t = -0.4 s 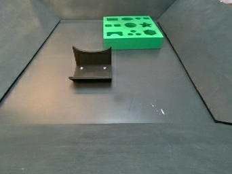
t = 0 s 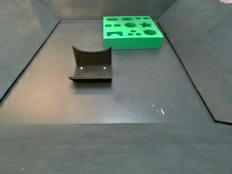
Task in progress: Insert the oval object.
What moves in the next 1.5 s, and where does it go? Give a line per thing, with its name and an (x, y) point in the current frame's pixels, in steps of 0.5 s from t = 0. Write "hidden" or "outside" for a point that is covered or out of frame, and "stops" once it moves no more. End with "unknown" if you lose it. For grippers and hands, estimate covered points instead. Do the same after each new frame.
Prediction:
blue oval peg: hidden (132, 1) (130, 5) (128, 8)

